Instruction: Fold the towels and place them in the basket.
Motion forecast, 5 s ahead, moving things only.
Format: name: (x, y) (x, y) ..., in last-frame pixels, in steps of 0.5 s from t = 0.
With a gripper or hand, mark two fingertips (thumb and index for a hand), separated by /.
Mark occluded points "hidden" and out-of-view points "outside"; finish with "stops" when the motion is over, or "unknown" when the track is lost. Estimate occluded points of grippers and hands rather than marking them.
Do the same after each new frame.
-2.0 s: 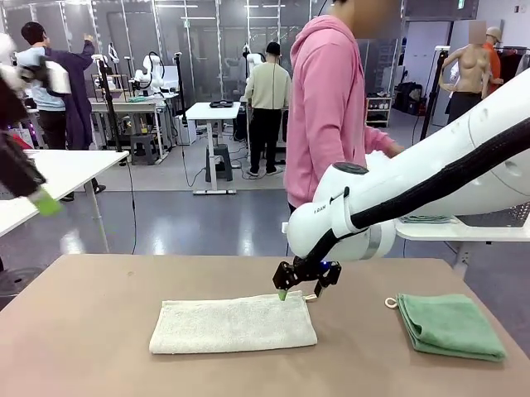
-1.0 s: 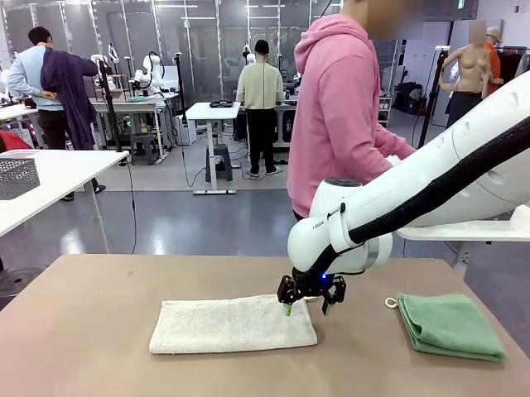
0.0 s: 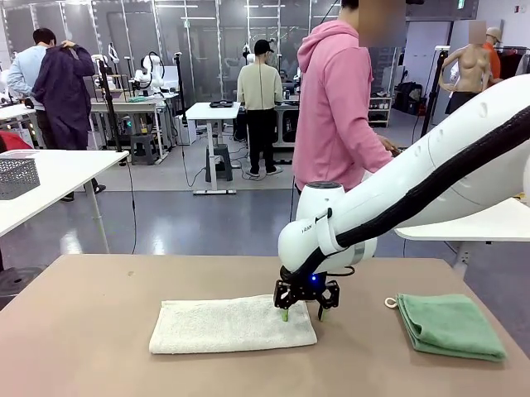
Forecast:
cream towel: (234, 324) (235, 324) (242, 323) (257, 322) (283, 317) (275, 315) (265, 316) (261, 318) (257, 319) stops
dark gray perforated basket: (430, 166) hidden hidden (420, 163) hidden (418, 168) hidden hidden hidden hidden hidden
hand on the left: outside outside outside (441, 143)/(454, 144) outside outside outside outside (360, 218)/(351, 222) (345, 221)/(336, 225) (338, 222)/(328, 226)
hand on the right: (393, 155)/(401, 152) outside outside (379, 156)/(389, 156) outside outside outside outside outside outside outside
robot's right gripper: (318, 320)/(287, 319) (308, 318)/(288, 318) (299, 318)/(294, 318) (312, 318)/(308, 318) (346, 292)/(341, 292) (294, 279)/(289, 279) (260, 290)/(255, 290) (251, 296)/(223, 290) (250, 294)/(215, 286) stops

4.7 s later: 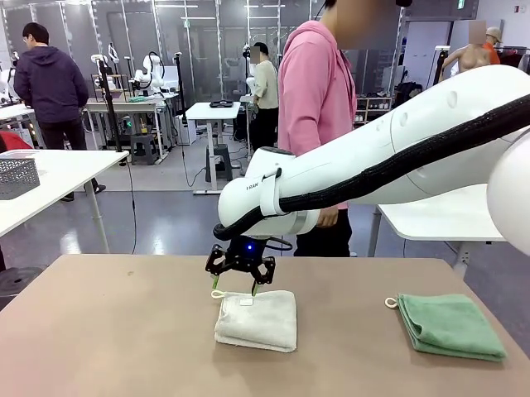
hand on the left: (335, 223)/(326, 227) (340, 221)/(330, 225) (311, 228)/(303, 230) (275, 237)/(268, 238) (249, 243)/(244, 244) (241, 244)/(237, 247) (240, 244)/(236, 249) (262, 241)/(258, 246) (278, 242)/(274, 247) (265, 239)/(260, 244) (258, 239)/(254, 244)
hand on the right: outside outside outside outside outside outside (321, 232)/(325, 237) outside outside (369, 240)/(373, 245) outside
robot's right gripper: (251, 293)/(215, 285) (251, 293)/(215, 285) (251, 293)/(215, 285) (281, 280)/(243, 266) (316, 295)/(284, 273) (314, 318)/(287, 291) (309, 325)/(285, 298) (301, 327)/(278, 300) (282, 319)/(273, 309) (273, 317)/(272, 316) (269, 318)/(268, 316)

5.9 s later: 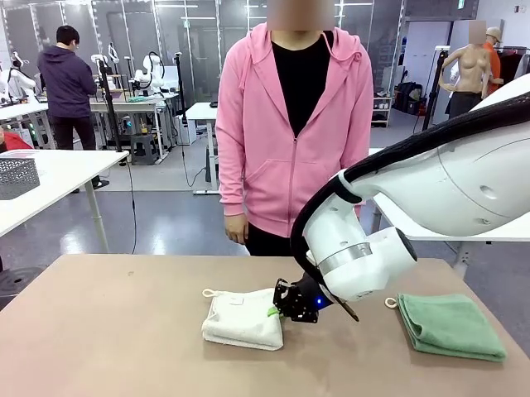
cream towel: (244, 318) (301, 301) (358, 283) (391, 285) (425, 287) (437, 296) (444, 305) (451, 315) stops
hand on the left: (247, 239)/(243, 244) (249, 239)/(245, 244) (252, 239)/(248, 244) (249, 239)/(246, 244) (247, 240)/(244, 245) (249, 240)/(246, 245) (252, 239)/(249, 244) (255, 239)/(252, 244) (263, 238)/(260, 243) (274, 236)/(270, 241) (287, 235)/(283, 240)
hand on the right: outside outside (340, 235)/(344, 240) (338, 235)/(341, 241) (337, 235)/(339, 241) (339, 236)/(341, 243) (342, 238)/(344, 244) (345, 240)/(347, 246) (349, 243)/(351, 249) (354, 245)/(354, 253) (356, 248)/(355, 255)
robot's right gripper: (272, 316)/(270, 315) (307, 290)/(305, 289) (358, 262)/(356, 261) (412, 258)/(410, 257) (436, 262)/(434, 261) (456, 273)/(446, 273) (479, 286)/(455, 288) (496, 285)/(457, 292) (495, 287)/(454, 294) (495, 287)/(454, 294) (506, 276)/(464, 283)

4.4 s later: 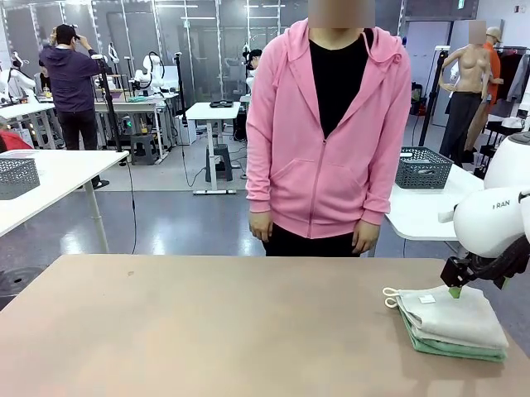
cream towel: (452, 317) (452, 317) (452, 317) (452, 317) (452, 317) (452, 317) (449, 315) (437, 302) (404, 244) (409, 162) (422, 143)
green towel: (450, 327) (450, 327) (450, 327) (450, 327) (450, 327) (450, 327) (449, 326) (441, 316) (407, 255) (411, 173) (419, 157)
hand on the left: (271, 237)/(267, 241) (287, 233)/(283, 238) (284, 240)/(280, 245) (273, 245)/(269, 250) (257, 249)/(252, 254) (240, 253)/(235, 258) (232, 253)/(227, 258) (231, 252)/(227, 257) (252, 262)/(246, 268) (302, 252)/(295, 257) (323, 230)/(311, 234)
hand on the right: (354, 245)/(354, 252) (356, 247)/(355, 255) (357, 248)/(356, 255) (379, 255)/(384, 263) (417, 266)/(430, 278) (455, 276)/(477, 292) (459, 291)/(491, 306) (438, 295)/(473, 304) (412, 229)/(425, 231) (407, 149)/(413, 152) (408, 137)/(415, 141)
robot's right gripper: (495, 287)/(454, 294) (498, 284)/(457, 291) outside/(520, 218) outside outside stops

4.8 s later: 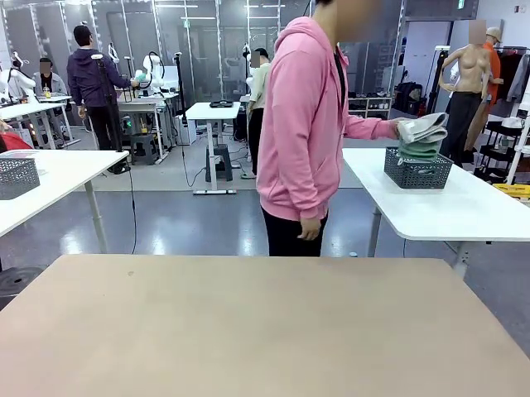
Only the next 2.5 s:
cream towel: (423, 130) (420, 163) stops
green towel: (420, 146) (418, 173) stops
hand on the left: (317, 236)/(308, 240) (331, 222)/(316, 226) (345, 223)/(329, 227) (355, 225)/(340, 230) (355, 231)/(344, 238) (355, 237)/(349, 246)
hand on the right: (406, 125)/(413, 130) (412, 156)/(418, 159) (405, 146)/(412, 144) (400, 137)/(407, 132) outside outside

